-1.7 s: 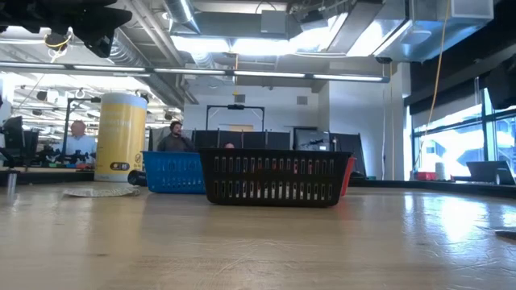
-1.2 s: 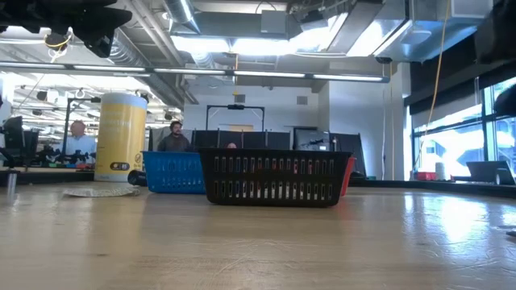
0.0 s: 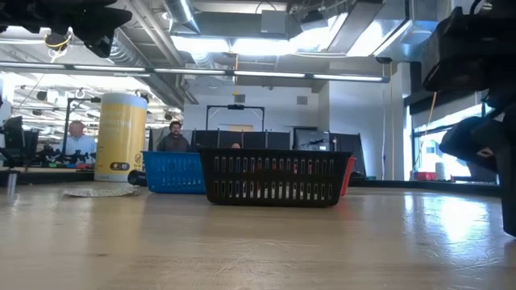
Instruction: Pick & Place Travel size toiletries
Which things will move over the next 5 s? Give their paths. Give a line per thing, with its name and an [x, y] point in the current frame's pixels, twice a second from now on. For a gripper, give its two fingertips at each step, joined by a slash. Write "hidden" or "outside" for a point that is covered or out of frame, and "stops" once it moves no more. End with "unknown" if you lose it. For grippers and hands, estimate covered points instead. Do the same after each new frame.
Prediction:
robot's left gripper: [130, 16]/[117, 1] [130, 16]/[117, 1] [130, 16]/[117, 1] [130, 16]/[117, 1] [130, 16]/[117, 1] [133, 17]/[121, 7] [134, 17]/[123, 6] [137, 29]/[126, 14] [94, 73]/[73, 48] outside outside

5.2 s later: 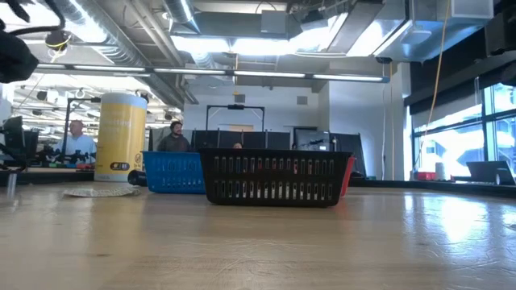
robot's left gripper: outside outside outside outside outside outside outside outside outside [101, 106]/[110, 87] [173, 56]/[176, 34]
robot's right gripper: outside outside/[514, 156] [510, 156]/[507, 155] [514, 158]/[513, 157] [514, 157]/[512, 157] [514, 157]/[512, 157] [513, 157]/[512, 157] [509, 156]/[508, 156] [509, 156]/[507, 155] [503, 153]/[499, 152] [456, 109]/[453, 110]

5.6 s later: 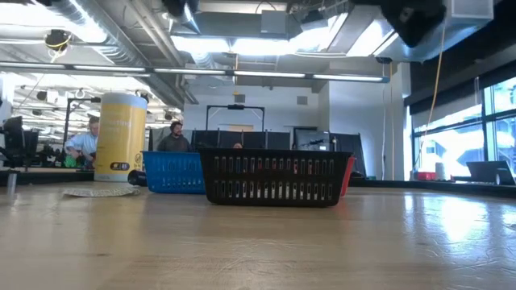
black toiletry tube: hidden hidden hidden hidden hidden hidden hidden hidden [313, 34] [302, 57] [289, 85]
robot's right gripper: outside outside outside outside outside outside outside outside outside [290, 74]/[290, 74] [310, 122]/[310, 122]

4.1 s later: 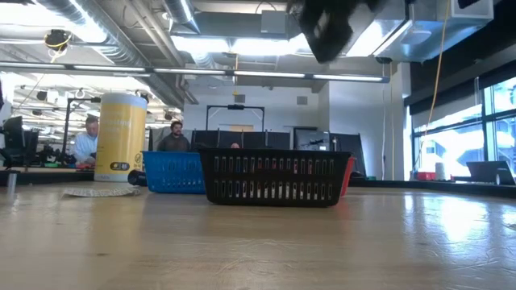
black toiletry tube: [313, 34] [299, 62] [286, 91] [284, 113] [290, 132] [297, 151] hidden hidden hidden hidden hidden
robot's right gripper: outside [294, 81]/[294, 82] [309, 120]/[309, 120] [318, 106]/[318, 106] [318, 131]/[318, 131] [322, 153]/[322, 153] [324, 162]/[324, 162] [324, 164]/[323, 163] [322, 164]/[320, 160] [290, 120]/[289, 119] [323, 87]/[322, 87]

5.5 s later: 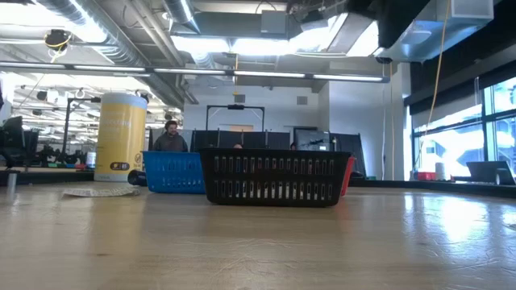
flat patterned packet: [101, 192] [101, 192] [101, 192] [101, 192] [101, 192] [101, 192] [101, 192] [102, 192] [102, 189] [95, 182] [86, 155]
robot's left gripper: outside outside [118, 34]/outside [83, 124]/[69, 105] [105, 140]/[125, 133] [116, 174]/[136, 173] [117, 194]/[137, 198] [116, 194]/[132, 198] [115, 197]/[123, 199] [108, 195]/[108, 195] [99, 151]/[99, 151]
robot's right gripper: [385, 47]/[384, 48] outside/[429, 0] [444, 90]/[444, 90] [405, 115]/[405, 115] [422, 122]/[422, 122] stops

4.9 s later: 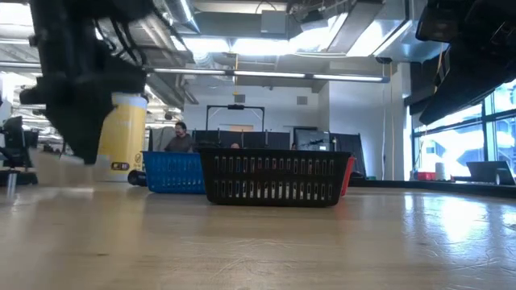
flat patterned packet: [70, 170] [149, 97] [228, 24] [268, 16] [284, 54] [281, 129] [279, 149] hidden hidden hidden hidden
robot's left gripper: [90, 164]/[90, 164] [164, 67]/[164, 67] outside outside [261, 62]/[261, 62] [256, 138]/[256, 138] [256, 153]/[254, 154] [263, 147]/[252, 158] [264, 119]/[253, 128] [249, 40]/[247, 38] [214, 65]/[216, 62]

